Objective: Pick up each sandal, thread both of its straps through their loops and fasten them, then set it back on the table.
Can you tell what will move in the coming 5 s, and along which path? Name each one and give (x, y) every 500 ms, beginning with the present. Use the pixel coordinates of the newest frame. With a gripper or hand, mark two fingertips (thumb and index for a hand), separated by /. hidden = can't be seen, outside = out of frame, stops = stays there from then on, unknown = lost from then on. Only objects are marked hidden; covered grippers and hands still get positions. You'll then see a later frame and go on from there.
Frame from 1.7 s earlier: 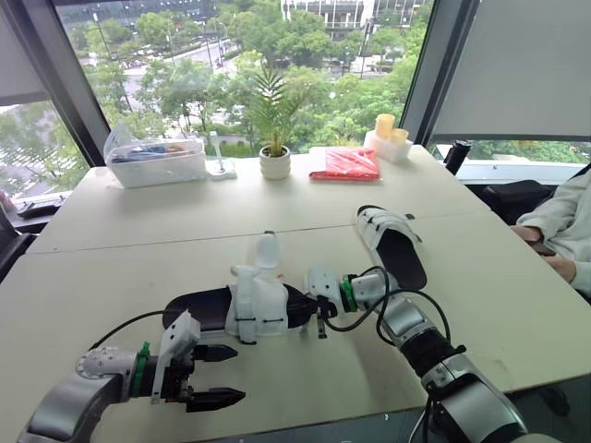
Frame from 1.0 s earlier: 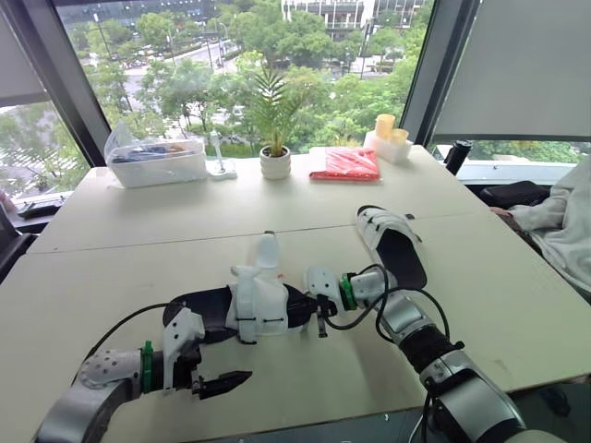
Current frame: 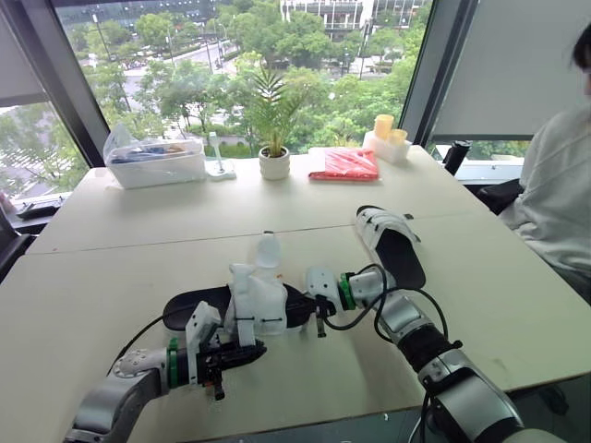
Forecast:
white sandal with black insole: (240, 307) (238, 310) (235, 312) (237, 308) (241, 301) (241, 299) (241, 299) (241, 299) (239, 301) (234, 312) (230, 318)
left gripper: (264, 343)/(267, 349) (259, 333)/(261, 337) (253, 322)/(255, 326) (255, 293)/(256, 296) (263, 259)/(264, 262) (268, 255)/(273, 262) (248, 259)/(254, 274) (228, 263)/(236, 286) (218, 288)/(221, 300) (209, 311)/(210, 316) (218, 289)/(218, 294)

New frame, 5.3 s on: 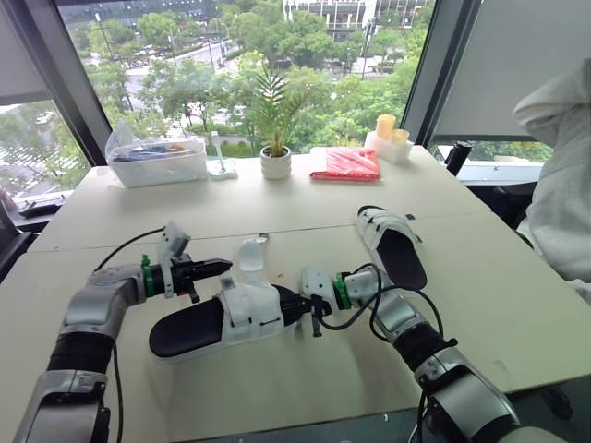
left gripper: (231, 262)/(232, 266) (234, 281)/(235, 285) (219, 260)/(220, 264) (248, 256)/(248, 258) (245, 259)/(246, 262) (282, 240)/(284, 243) (273, 218)/(275, 221) (266, 213)/(267, 216) (282, 298)/(282, 303) (265, 339)/(254, 364) (247, 330)/(229, 379)
human hand on the left: outside outside (499, 184)/(490, 194) outside (494, 209)/(488, 209) (529, 239)/(525, 246) (521, 238)/(520, 245) (523, 239)/(524, 246) (528, 242)/(529, 249) outside (528, 244)/(530, 249)
human hand on the right: outside outside outside outside outside (547, 262)/(544, 265) outside outside (550, 263)/(546, 265) (565, 279)/(561, 279) (565, 280)/(561, 281)

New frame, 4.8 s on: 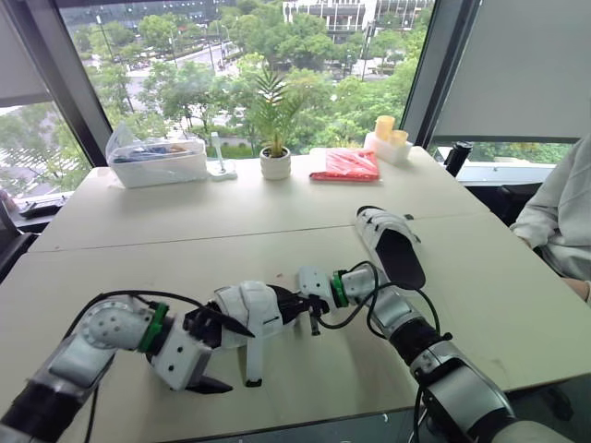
white sandal with black insole: (228, 320) (227, 322) (226, 324) (226, 318) (225, 312) (224, 305) (224, 304) stops
left gripper: (255, 336)/(233, 389) (235, 322)/(224, 365) (215, 308)/(216, 341) (223, 316)/(227, 346) (231, 324)/(239, 351) (238, 332)/(250, 356) (252, 310)/(257, 321) (262, 291)/(263, 294) (267, 277)/(269, 280) (269, 271)/(270, 274) (266, 271)/(267, 274)
right gripper: (273, 301)/(273, 307) (272, 300)/(272, 307) (272, 300)/(272, 306) (270, 303)/(270, 309) (268, 306)/(269, 313) (267, 309)/(268, 316) stops

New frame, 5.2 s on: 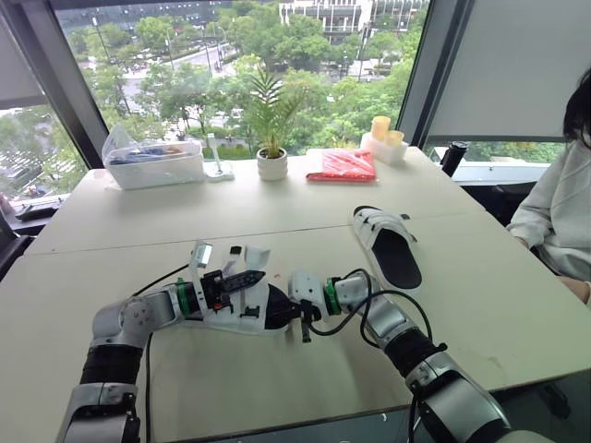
left gripper: (264, 271)/(266, 274) (264, 274)/(265, 277) (263, 277)/(265, 280) (264, 278)/(265, 281) (263, 282)/(264, 285) (267, 278)/(268, 281) (269, 282)/(270, 284) (271, 285)/(272, 288) (271, 285)/(272, 288) (269, 283)/(271, 286) (267, 279)/(269, 282)
human hand on the left: (526, 243)/(528, 249) (527, 243)/(529, 249) (527, 243)/(529, 249) (528, 243)/(530, 249) (530, 244)/(532, 250) (534, 246)/(536, 252) stops
human hand on the right: (562, 278)/(560, 280) (564, 279)/(561, 281) (565, 281)/(562, 282) (564, 281)/(561, 282) (565, 280)/(562, 281) (571, 283)/(568, 285) stops

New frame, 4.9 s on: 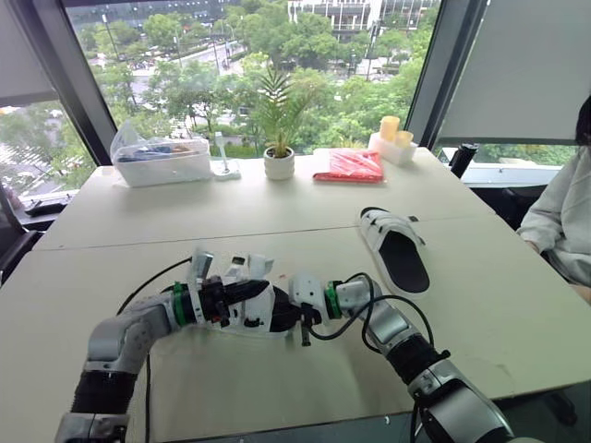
left gripper: (268, 281)/(270, 283) (266, 277)/(268, 279) (272, 280)/(274, 283) (271, 287)/(272, 291) (267, 308)/(268, 312) (250, 322)/(253, 341) (231, 328)/(238, 369) (239, 337)/(253, 377) (259, 357)/(261, 362) (249, 397)/(249, 402) (258, 342)/(257, 347)
human hand on the right: (575, 285)/(573, 287) (573, 283)/(570, 285) (573, 283)/(570, 285) (572, 283)/(569, 285) (570, 281)/(567, 283) (572, 283)/(569, 284) (580, 290)/(577, 292) (586, 298)/(584, 300) (587, 298)/(585, 300) (586, 297)/(584, 299) (582, 291)/(579, 293)

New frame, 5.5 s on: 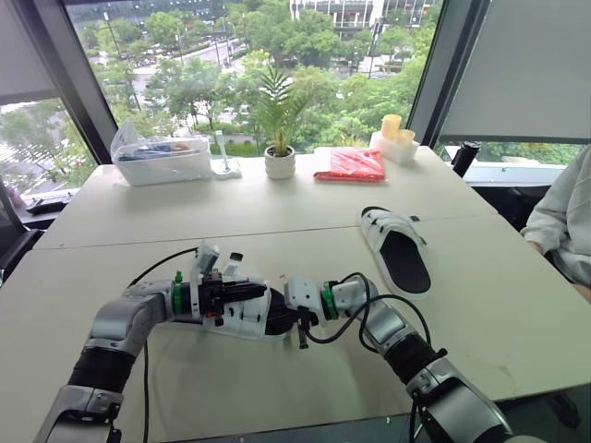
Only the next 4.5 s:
left gripper: (266, 287)/(265, 293) (267, 263)/(279, 272) (265, 229)/(283, 245) (267, 242)/(274, 253) (268, 266)/(267, 270) (265, 269)/(263, 273) (234, 221)/(234, 225) (203, 276)/(202, 280) (238, 281)/(237, 284) (265, 284)/(264, 288)
right gripper: (265, 316)/(266, 322) (262, 320)/(263, 325) (259, 322)/(260, 328) (258, 323)/(259, 329) (258, 323)/(259, 329) (258, 323)/(259, 329) (258, 319)/(259, 325) (289, 294)/(290, 298) (301, 289)/(301, 293) (310, 285)/(310, 289)
human hand on the left: (540, 247)/(542, 254) (540, 249)/(542, 255) (539, 248)/(540, 255) (537, 247)/(539, 254) (537, 248)/(539, 254) (537, 248)/(539, 255) (529, 242)/(531, 248) (537, 245)/(538, 251) (540, 247)/(542, 253) (543, 248)/(545, 255)
human hand on the right: (577, 285)/(574, 287) (576, 287)/(574, 288) (575, 285)/(572, 287) (573, 284)/(571, 286) (573, 285)/(571, 287) (573, 285)/(571, 287) (565, 278)/(561, 280) (573, 281)/(570, 283) (576, 284)/(573, 285) (579, 285)/(576, 287)

